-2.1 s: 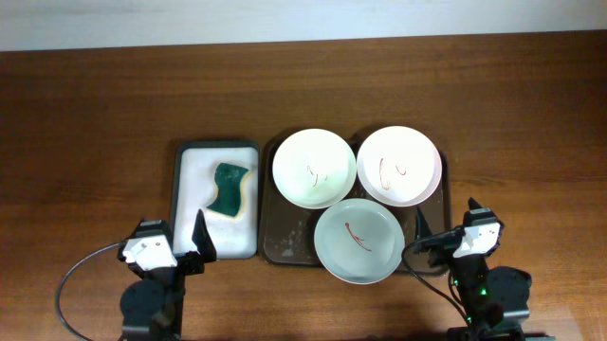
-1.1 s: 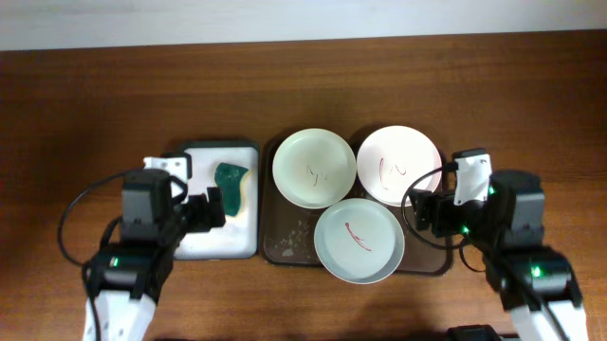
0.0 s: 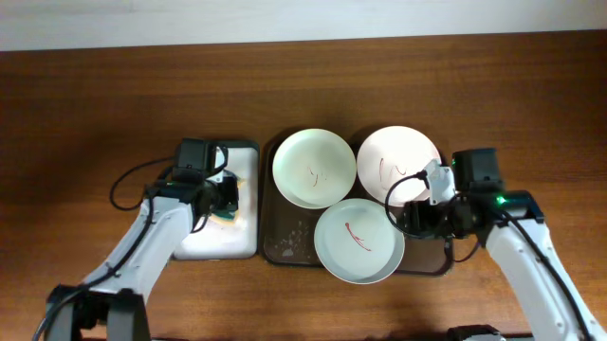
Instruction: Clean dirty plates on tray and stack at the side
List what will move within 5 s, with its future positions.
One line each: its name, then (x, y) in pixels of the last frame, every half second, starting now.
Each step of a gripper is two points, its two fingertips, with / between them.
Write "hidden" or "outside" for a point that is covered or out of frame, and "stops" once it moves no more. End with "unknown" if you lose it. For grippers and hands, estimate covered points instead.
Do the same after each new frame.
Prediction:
green and yellow sponge: (225, 198) (226, 207) (270, 203) (338, 205) (343, 213) (348, 221) (357, 235) (304, 222) (223, 203) stops
pale blue plate: (358, 241) (359, 241) (358, 241) (356, 242) (356, 242) (355, 242) (354, 242) (350, 239) (346, 241) (366, 207) (372, 177)
robot's left gripper: (224, 192)/(224, 192) (227, 204)/(227, 204) (243, 193)/(243, 193) (357, 209)/(357, 209) (364, 226)/(364, 226) (341, 212)/(341, 212) (366, 236)/(366, 236) (322, 214)/(322, 214) (218, 194)/(218, 194) (220, 203)/(220, 203) (221, 199)/(221, 199)
robot's right gripper: (398, 222)/(423, 221) (398, 241)/(406, 241) (398, 241)/(398, 241) (397, 241)/(397, 241) (397, 241)/(397, 241) (395, 240)/(395, 240) (395, 241)/(396, 241) (393, 241)/(397, 241) (385, 243)/(389, 243) (408, 202)/(408, 202) (407, 171)/(407, 171)

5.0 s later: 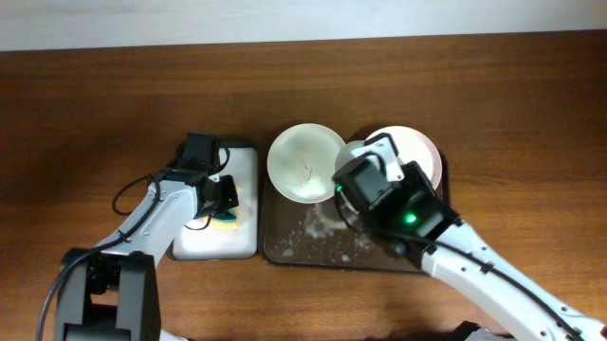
pale blue plate: (372, 177) (379, 161) (447, 155) (493, 171) stops
pale green plate: (308, 163) (308, 163) (308, 163) (308, 163) (308, 163) (308, 163) (308, 170) (316, 202) (318, 221) stops
robot's left gripper: (221, 199)/(221, 199) (221, 199)/(221, 199) (221, 199)/(221, 199) (221, 199)/(221, 199) (221, 199)/(221, 199) (221, 199)/(221, 199) (221, 199)/(221, 199) (221, 199)/(221, 199) (209, 198)/(234, 192) (215, 190)/(231, 186) (205, 192)/(234, 185)
robot's right gripper: (407, 171)/(407, 171) (411, 162)/(411, 162) (507, 168)/(507, 168) (501, 157)/(515, 170) (359, 128)/(379, 121) (341, 146)/(351, 142) (340, 163)/(345, 161) (355, 189)/(355, 189) (354, 210)/(355, 210) stops

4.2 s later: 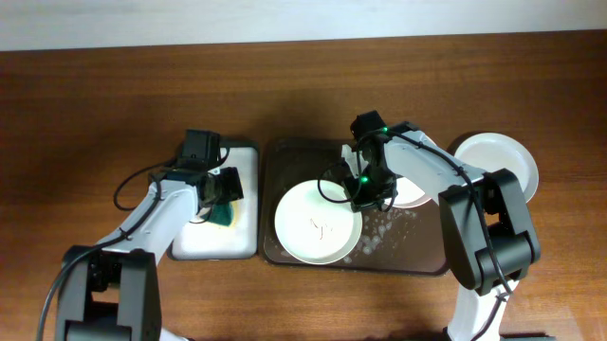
green and yellow sponge: (223, 204) (223, 201) (224, 199) (223, 190) (217, 155) (219, 133) (234, 155) (249, 179) (274, 184) (310, 210) (329, 223)
robot's left gripper: (208, 192)/(235, 185) (224, 180)/(224, 180) (204, 202)/(231, 196) (222, 197)/(225, 197) (217, 169)/(217, 169) (216, 146)/(216, 146) (211, 154)/(211, 154) (230, 185)/(230, 185) (264, 185)/(264, 185) (311, 217)/(311, 217) (329, 224)/(329, 224)

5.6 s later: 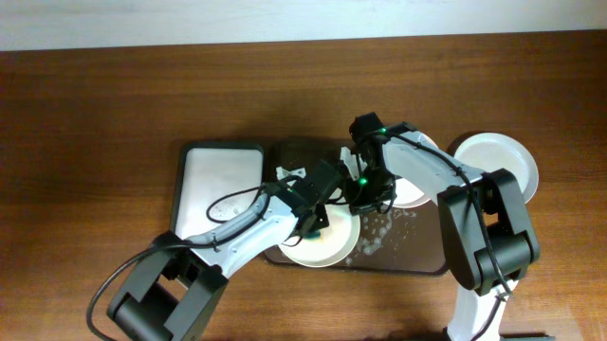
green and yellow sponge: (311, 220) (317, 224) (322, 229) (302, 219) (265, 198) (238, 197) (229, 197) stops
pale green plate: (317, 224) (317, 224) (317, 224) (317, 224) (317, 223) (323, 206) (338, 185) (335, 160) (338, 146) (446, 136) (479, 144)
robot's left gripper: (305, 222)/(305, 222) (297, 194)/(297, 194) (319, 231)/(319, 231) (299, 218)/(299, 218) (262, 197)/(262, 197) (222, 192)/(222, 192) (226, 197)/(226, 197) stops
robot's right gripper: (354, 214)/(354, 214) (354, 214)/(354, 214) (354, 214)/(355, 214) (354, 214)/(355, 214) (352, 216)/(359, 215) (356, 214)/(356, 214) (391, 167)/(391, 166) (368, 155)/(368, 155) (368, 150)/(368, 150) (490, 151)/(490, 151) (532, 181)/(534, 183)

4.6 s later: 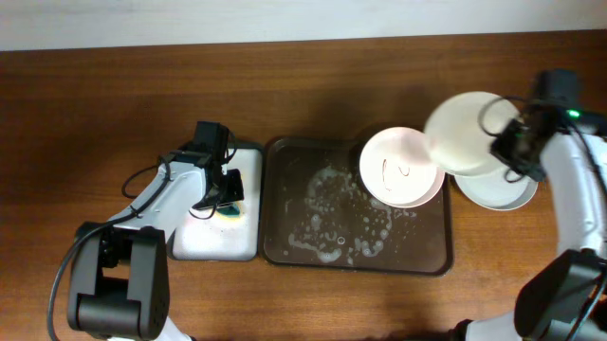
green and yellow sponge: (229, 196) (229, 196) (229, 196) (229, 196) (230, 194) (245, 185) (283, 180) (306, 161) (329, 177) (347, 198) (336, 208)
pale green plate: (472, 134) (480, 146) (489, 159) (495, 170) stops
pale pink plate: (402, 167) (402, 167) (402, 167) (400, 167) (382, 172) (344, 196) (340, 198) (340, 198) (340, 198) (340, 199) (337, 203)
robot's left gripper: (227, 196)/(227, 196) (227, 197)/(227, 197) (227, 197)/(227, 197) (227, 197)/(227, 197) (227, 197)/(227, 197) (248, 185)/(248, 185) (288, 185)/(288, 185) (312, 166)/(312, 166) (320, 178)/(320, 178) (353, 197)/(353, 197) (331, 213)/(331, 213)
robot's right gripper: (512, 161)/(512, 161) (530, 177)/(537, 184) (459, 163)/(479, 173) (431, 170)/(447, 176) (419, 181)/(419, 181) (381, 196)/(381, 196) (380, 197)/(380, 197) stops

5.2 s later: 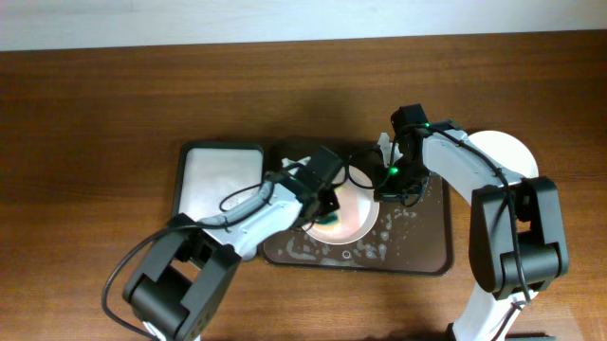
green and yellow sponge: (326, 206) (284, 198) (243, 190) (231, 190) (229, 198) (227, 204) (225, 211) (222, 213) (221, 211) (222, 202) (221, 200)
pale pink plate: (337, 204) (336, 202) (336, 201) (334, 200) (373, 166) (383, 145) (382, 140) stops
robot's left gripper: (321, 209)/(321, 209) (311, 168)/(311, 168) (244, 182)/(244, 182) (227, 186)/(227, 186) (213, 198)/(238, 194) (207, 213)/(239, 208) (211, 219)/(233, 215) (201, 209)/(239, 203) (200, 195)/(241, 189) (221, 188)/(222, 188) (195, 207)/(239, 201)
robot's right gripper: (377, 200)/(377, 200) (377, 200)/(377, 200) (374, 201)/(383, 201) (371, 200)/(371, 200) (413, 157)/(413, 157) (424, 143)/(424, 143) (415, 140)/(416, 140) stops

